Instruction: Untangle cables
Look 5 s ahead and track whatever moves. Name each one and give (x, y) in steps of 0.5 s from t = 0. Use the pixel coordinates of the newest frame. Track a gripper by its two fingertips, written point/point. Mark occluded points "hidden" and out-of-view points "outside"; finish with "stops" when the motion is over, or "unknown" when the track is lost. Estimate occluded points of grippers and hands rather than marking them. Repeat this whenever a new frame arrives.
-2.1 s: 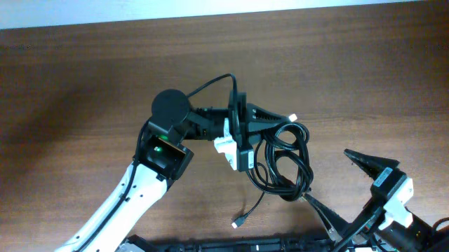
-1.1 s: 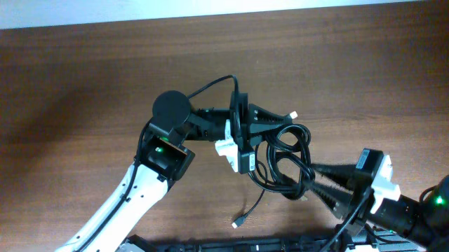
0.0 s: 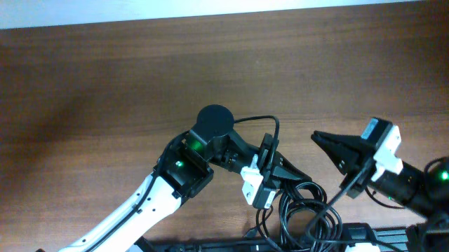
black cable bundle: (306, 216) (297, 174) (284, 138) (286, 143) (291, 155) (300, 158) (308, 161) (314, 160) (314, 151) (313, 143) (311, 133)
robot's left gripper: (308, 183)/(308, 183) (289, 122)/(289, 123) (265, 105)/(265, 105) (273, 108)/(273, 109) (282, 120)/(282, 120) (286, 123)/(286, 123) (297, 138)/(297, 138) (290, 138)/(290, 139) (286, 144)/(286, 144) (274, 142)/(273, 143) (267, 133)/(267, 133)
robot's right gripper: (314, 134)/(314, 134) (303, 145)/(336, 107) (313, 128)/(354, 95) (309, 145)/(346, 112) (311, 141)/(348, 109) (312, 148)/(347, 114) (317, 133)/(354, 100) (318, 120)/(357, 89) (330, 102)/(376, 79) (338, 91)/(389, 73) (343, 90)/(395, 76)

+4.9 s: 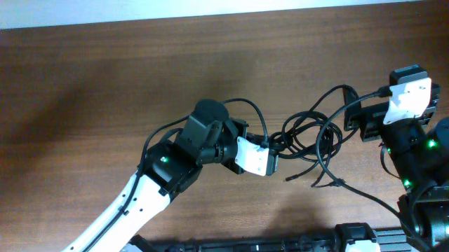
black cable bundle: (313, 137) (304, 125) (290, 105) (282, 109) (279, 141) (272, 158) (272, 154) (275, 156) (275, 155) (273, 152) (271, 149)
robot's left gripper: (269, 141)/(269, 141) (272, 101)/(272, 101) (255, 82)/(255, 82) (242, 73)/(242, 74) (259, 118)/(259, 119) (259, 118)/(259, 119) (257, 113)/(257, 113) (263, 117)/(263, 117) (264, 119)/(264, 119) (264, 121)/(264, 121) (264, 111)/(264, 111)
robot's right gripper: (347, 86)/(401, 72) (309, 129)/(346, 105) (309, 132)/(346, 109) (317, 130)/(357, 111) (316, 126)/(356, 107) (302, 147)/(335, 118) (299, 144)/(329, 109) (296, 153)/(318, 119) (292, 179)/(302, 137) (294, 178)/(299, 147) (291, 144)/(291, 144)

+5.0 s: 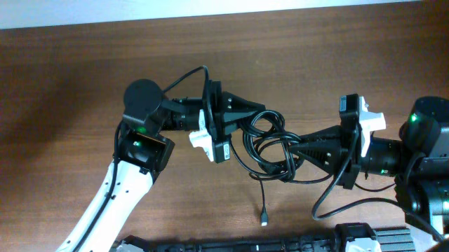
black cable bundle: (271, 149) (279, 148) (281, 144) (280, 166) (279, 137) (282, 122) (285, 125) (283, 125) (282, 125) (286, 127) (297, 105)
robot's left gripper: (264, 111)/(264, 111) (260, 123)/(260, 124) (257, 138)/(257, 139) (253, 147)/(253, 148) (249, 127)/(249, 128) (248, 93)/(248, 94) (262, 122)/(262, 123) (259, 117)/(259, 117) (256, 110)/(256, 110) (254, 103)/(254, 127) (238, 94)/(240, 129)
robot's right gripper: (291, 144)/(291, 144) (299, 116)/(299, 115) (302, 102)/(302, 101) (322, 79)/(347, 66) (312, 107)/(350, 92) (297, 128)/(327, 109) (315, 112)/(354, 101) (313, 113)/(350, 102) (299, 129)/(329, 111) (308, 120)/(309, 119) (322, 95)/(324, 94)

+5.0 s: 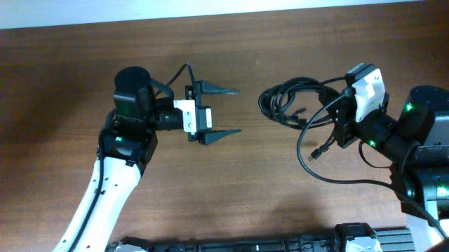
black cable bundle: (297, 105) (288, 111) (282, 118) (284, 115) (286, 99) (283, 92) (279, 87) (275, 90) (270, 91) (280, 92) (294, 95)
robot's left gripper: (238, 94)/(240, 129) (238, 82)/(241, 127) (248, 102)/(245, 139) (260, 130)/(260, 131) (260, 104)/(260, 105) (247, 73)/(247, 74) (263, 88)/(263, 88) (269, 98)/(269, 98) (265, 85)/(265, 86) (245, 62)/(245, 63) (231, 49)/(231, 50)
robot's right gripper: (322, 95)/(324, 94) (307, 100)/(308, 99) (302, 101)/(303, 99) (301, 101)/(302, 100) (288, 138)/(310, 100) (293, 141)/(320, 115) (295, 103)/(308, 97) (297, 91)/(300, 93) (297, 100)/(297, 100) (314, 121)/(314, 121) (341, 136)/(341, 136)

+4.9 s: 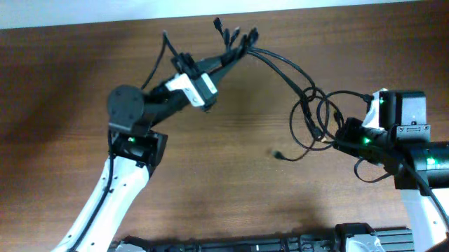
black cable bundle: (296, 95) (287, 93) (272, 86) (250, 85) (256, 97) (267, 109) (264, 108) (269, 101) (264, 102) (256, 107) (270, 119)
robot's left gripper: (238, 53)/(238, 54) (222, 45)/(223, 46) (217, 40)/(218, 41) (228, 59)/(229, 60) (227, 70)/(227, 71) (236, 76)/(236, 77) (234, 74)/(235, 75) (227, 68)/(228, 69) (206, 51)/(207, 52) (221, 68)/(221, 69) (249, 93)/(250, 94)
robot's right gripper: (339, 134)/(339, 134) (338, 139)/(352, 145) (330, 132)/(360, 144) (313, 119)/(342, 113) (297, 129)/(317, 109) (289, 132)/(302, 111) (293, 120)/(293, 120) (302, 118)/(302, 118) (329, 126)/(332, 125) (301, 124)/(326, 110) (306, 124)/(335, 117)

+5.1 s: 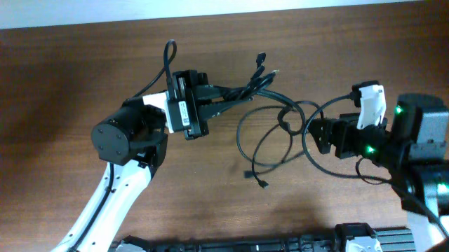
black cable bundle: (274, 122) (279, 119) (261, 98) (238, 84) (218, 74) (194, 68) (156, 56) (233, 87) (209, 79) (218, 84) (226, 85)
robot's left gripper: (249, 94)/(249, 95) (232, 85)/(232, 86) (198, 61)/(199, 62) (137, 34)/(138, 35) (87, 25)/(88, 26) (80, 26)/(81, 27) (133, 39)/(134, 39) (176, 60)/(177, 60) (182, 58)/(182, 59) (189, 56)/(189, 57) (183, 53)/(184, 54)
robot's right gripper: (309, 122)/(339, 117) (316, 125)/(348, 128) (315, 123)/(348, 126) (319, 128)/(357, 132) (323, 129)/(362, 133) (321, 127)/(359, 131) (291, 120)/(319, 113) (290, 121)/(317, 113) (289, 132)/(315, 123) (273, 143)/(296, 130) (255, 157)/(276, 145)

